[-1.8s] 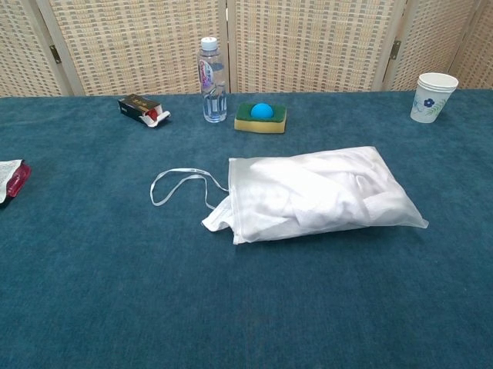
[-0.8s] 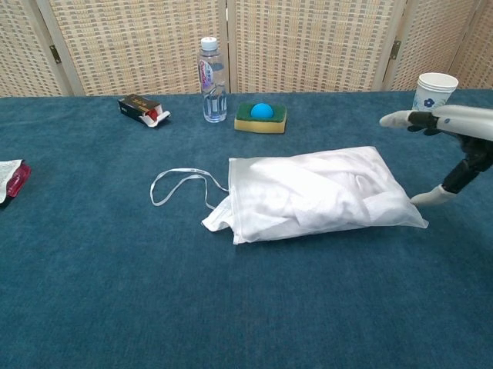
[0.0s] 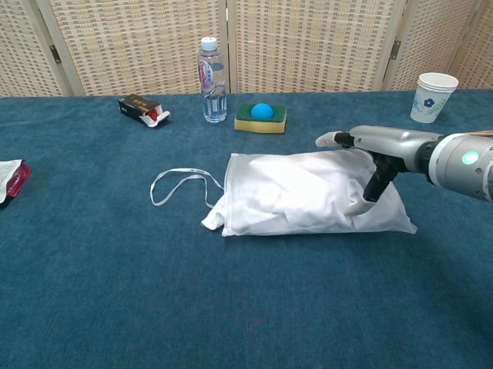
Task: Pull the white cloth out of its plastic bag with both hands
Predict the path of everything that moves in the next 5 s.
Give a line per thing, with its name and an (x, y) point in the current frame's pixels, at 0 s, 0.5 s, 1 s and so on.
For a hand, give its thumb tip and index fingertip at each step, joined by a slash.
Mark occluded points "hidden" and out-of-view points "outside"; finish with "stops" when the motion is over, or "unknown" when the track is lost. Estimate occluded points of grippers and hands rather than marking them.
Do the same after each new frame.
white cloth: (303, 194) (303, 195) (308, 184) (317, 151) (308, 106) (282, 63) (260, 43) (243, 37) (222, 36) (209, 35) (199, 35)
translucent plastic bag: (312, 194) (313, 196) (314, 185) (321, 152) (312, 107) (288, 65) (267, 45) (250, 38) (239, 37) (234, 36) (229, 36)
left robot hand: outside outside outside outside outside (45, 43)/(6, 21) (85, 52)/(55, 14) (111, 47)/(102, 0) (125, 55)/(120, 0) (138, 56)/(134, 0) (150, 39)/(145, 0)
right robot hand: (345, 213)/(317, 143) (344, 217)/(313, 155) (337, 190)/(322, 160) (335, 153)/(327, 128) (336, 109)/(326, 83) (324, 66)/(313, 38) (311, 43)/(301, 12) (298, 37)/(289, 3) (282, 33)/(274, 1) (273, 34)/(267, 0) (267, 35)/(260, 0)

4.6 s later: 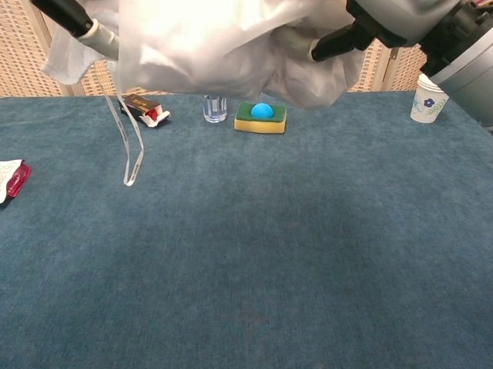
white cloth: (206, 35) (197, 35) (198, 39) (199, 43) (203, 48) (203, 66) (204, 117) (197, 166) (195, 186) (195, 189) (195, 192)
translucent plastic bag: (233, 36) (228, 36) (230, 41) (232, 45) (240, 50) (247, 71) (248, 123) (238, 181) (233, 207) stops
left robot hand: (140, 55)/(137, 0) (153, 35)/(146, 0) (150, 32)/(142, 0) (144, 26)/(135, 0) (121, 12)/(116, 0) (107, 18)/(104, 0) (125, 70)/(116, 49) (128, 110)/(122, 90) (129, 129)/(125, 110) (131, 137)/(126, 117) (131, 140)/(126, 121)
right robot hand: (272, 35)/(266, 0) (266, 35)/(259, 0) (268, 41)/(260, 4) (273, 46)/(265, 6) (289, 48)/(281, 5) (303, 61)/(280, 11) (318, 97)/(278, 4) (327, 118)/(284, 23) (341, 159)/(304, 92) (349, 196)/(319, 155) (345, 204)/(319, 178)

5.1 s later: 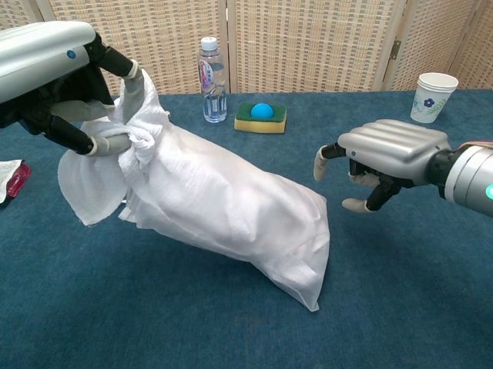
white cloth: (195, 192) (194, 191) (193, 192) (193, 193) (193, 194) (193, 194) (193, 195) (192, 189) (183, 179) (185, 167) (191, 161)
translucent plastic bag: (232, 210) (231, 209) (230, 210) (230, 210) (230, 211) (231, 211) (231, 212) (242, 208) (255, 201) (294, 195) (350, 197)
left robot hand: (131, 141)/(126, 122) (127, 138)/(122, 120) (126, 143)/(121, 125) (126, 145)/(121, 126) (126, 145)/(120, 127) (126, 145)/(120, 127) (125, 148)/(119, 130) (114, 144)/(106, 125) (85, 127)/(74, 110) (65, 110)/(50, 93) (56, 97)/(41, 80)
right robot hand: (343, 203)/(318, 180) (334, 204)/(312, 188) (332, 208)/(311, 193) (328, 210)/(308, 194) (322, 212)/(306, 196) (317, 213)/(304, 199) (314, 211)/(307, 202) (324, 203)/(317, 196) (341, 191)/(335, 185) (378, 181)/(371, 175) (430, 163)/(422, 158)

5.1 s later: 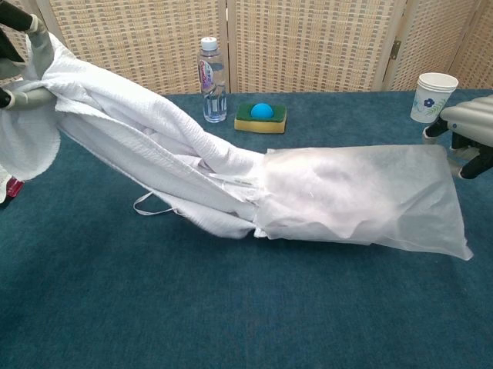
white cloth: (193, 160) (195, 159) (192, 159) (180, 156) (179, 160) (174, 159) (181, 170) (203, 209) stops
translucent plastic bag: (361, 198) (398, 188) (424, 175) (436, 166) (439, 164) (441, 181) stops
left robot hand: (55, 95)/(39, 78) (55, 95)/(40, 78) (48, 90)/(33, 73) (44, 78)/(29, 61) (50, 78)/(35, 61) (37, 70)/(23, 52) (38, 78)/(25, 56) (34, 102)/(0, 69) outside outside outside
right robot hand: (441, 159)/(433, 155) (468, 150)/(460, 145) outside outside outside outside outside (491, 114)/(482, 61) (491, 108)/(479, 52) outside outside

